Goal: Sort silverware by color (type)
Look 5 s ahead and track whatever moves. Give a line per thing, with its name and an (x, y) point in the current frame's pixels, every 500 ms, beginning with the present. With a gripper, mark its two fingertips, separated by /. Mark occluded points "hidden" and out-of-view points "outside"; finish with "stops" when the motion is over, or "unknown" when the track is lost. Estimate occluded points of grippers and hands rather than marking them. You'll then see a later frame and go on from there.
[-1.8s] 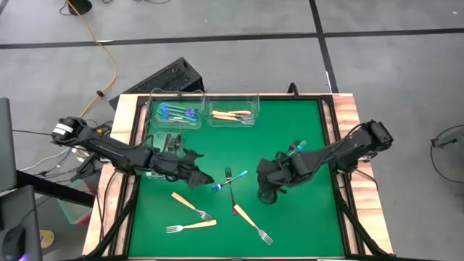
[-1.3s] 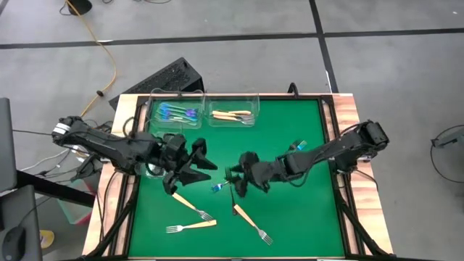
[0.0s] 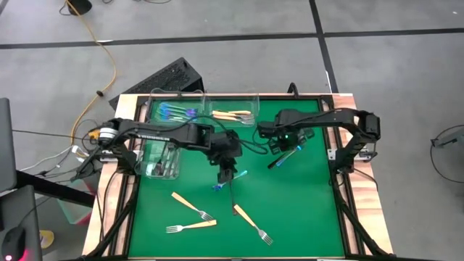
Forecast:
black metal fork: (283, 154) (282, 154) (281, 153) (282, 154) (282, 153) (282, 153) (274, 149) (248, 138) (218, 128) (192, 130) (162, 140)
robot's left gripper: (235, 163)/(236, 170) (221, 133)/(221, 140) (156, 72)/(158, 82) (157, 75)/(160, 84) (171, 80)/(174, 89) (172, 79)/(175, 88) (165, 79)/(168, 88) (158, 79)/(160, 87) (153, 71)/(155, 77) (149, 64)/(150, 70) (139, 67)/(140, 73)
robot's right gripper: (290, 149)/(299, 144) (272, 157)/(281, 159) (267, 148)/(274, 154) (278, 147)/(286, 153) (281, 148)/(289, 154) (283, 150)/(286, 153) (281, 151)/(282, 151) (248, 135)/(248, 135) (214, 122)/(215, 122) (193, 126)/(193, 126) (157, 134)/(157, 134)

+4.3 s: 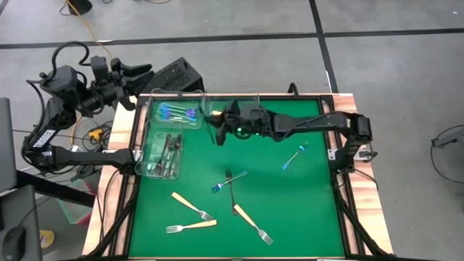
black metal fork: (207, 125) (171, 138) (157, 141) (158, 139) (160, 143) (163, 148) (164, 152) (164, 154) stops
robot's left gripper: (150, 66)/(152, 72) (145, 65)/(146, 71) (129, 68)/(129, 75) (124, 70)/(123, 77) (124, 70)/(123, 77) (122, 69)/(122, 76) (122, 68)/(121, 75) (125, 71)/(125, 78) (127, 73)/(127, 80) (127, 74)/(128, 82) (148, 82)/(148, 88)
robot's right gripper: (204, 121)/(204, 121) (170, 132)/(170, 132) (154, 132)/(154, 131) (157, 133)/(157, 133) (159, 145)/(159, 145) (161, 149)/(161, 149) (162, 150)/(164, 148) (161, 144)/(163, 138) (195, 108)/(197, 99) (267, 86)/(270, 75) (311, 98)/(315, 88)

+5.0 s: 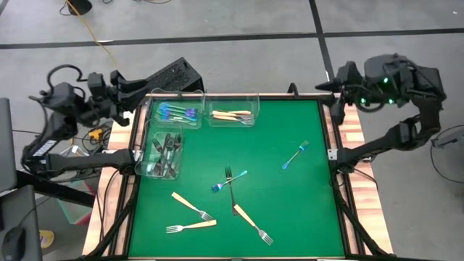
robot's left gripper: (148, 82)/(148, 88) (160, 88)/(160, 94) (170, 101)/(169, 107) (177, 117)/(175, 124) (180, 132)/(177, 139) (179, 143)/(175, 150) (181, 155)/(177, 162) (183, 154)/(182, 159) (182, 156)/(182, 161) (178, 173)/(176, 178) (177, 173)/(175, 179)
robot's right gripper: (311, 98)/(315, 88) (291, 128)/(293, 119) (273, 146)/(274, 139) (266, 150)/(267, 142) (257, 167)/(257, 160) (244, 170)/(245, 162) (241, 183)/(243, 174) (243, 186)/(248, 180) (249, 184)/(254, 178) (254, 199)/(258, 192) (253, 204)/(257, 197)

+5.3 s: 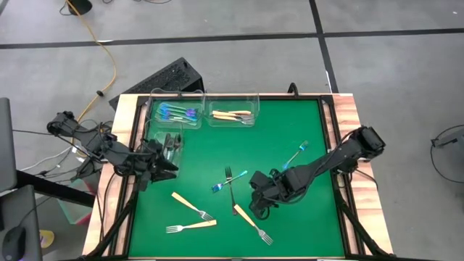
robot's left gripper: (177, 170)/(176, 176) (178, 167)/(177, 174) (180, 169)/(179, 175) (182, 169)/(182, 176) (183, 171)/(182, 178) (184, 170)/(183, 176) (184, 168)/(183, 175) (184, 165)/(183, 172) stops
robot's right gripper: (253, 198)/(258, 190) (248, 190)/(254, 183) (247, 195)/(252, 188) (246, 207)/(250, 199) (247, 204)/(250, 197) (252, 183)/(253, 176) (240, 181)/(239, 169) (237, 189)/(234, 178) (240, 184)/(240, 175) (241, 179)/(241, 178) (237, 181)/(237, 180)

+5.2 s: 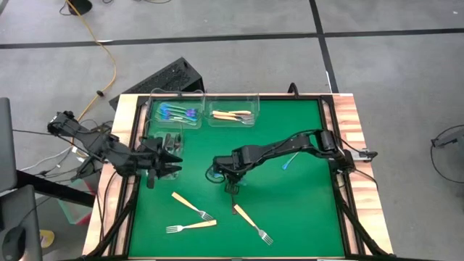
iridescent blue fork: (229, 178) (230, 177) (230, 175) (229, 173) (220, 167) (201, 156) (187, 136) (185, 110) (183, 109) (181, 115) (180, 116)
robot's left gripper: (182, 161)/(182, 168) (170, 146)/(168, 152) (169, 143)/(168, 149) (169, 142)/(168, 148) (168, 139)/(167, 144) (164, 133)/(162, 138) (156, 120)/(153, 126) (154, 114)/(152, 119) (150, 109)/(150, 114) (142, 102)/(142, 107) (143, 103)/(143, 108)
robot's right gripper: (231, 177)/(231, 177) (221, 176)/(222, 171) (223, 181)/(225, 171) (227, 173)/(228, 173) (216, 167)/(216, 167) (199, 159)/(199, 159) (181, 137)/(181, 137) (177, 100)/(177, 100) (175, 101)/(175, 101) (181, 102)/(181, 101) (181, 103)/(185, 98)

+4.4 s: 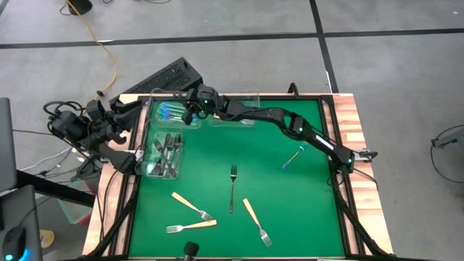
robot's left gripper: (143, 103)/(143, 108) (142, 102)/(143, 108) (143, 103)/(144, 108) (143, 103)/(143, 108) (142, 101)/(143, 106) (143, 101)/(144, 106) (144, 102)/(145, 107) (147, 106)/(149, 111) (150, 110)/(152, 114) stops
robot's right gripper: (179, 101)/(179, 101) (181, 103)/(184, 99) (187, 75)/(192, 66) (262, 48)/(267, 37) (331, 83)/(334, 73) (330, 100)/(333, 91) (292, 129)/(294, 121) (276, 155)/(277, 147) (274, 155)/(277, 148) (278, 147)/(285, 144) (291, 147)/(299, 148)

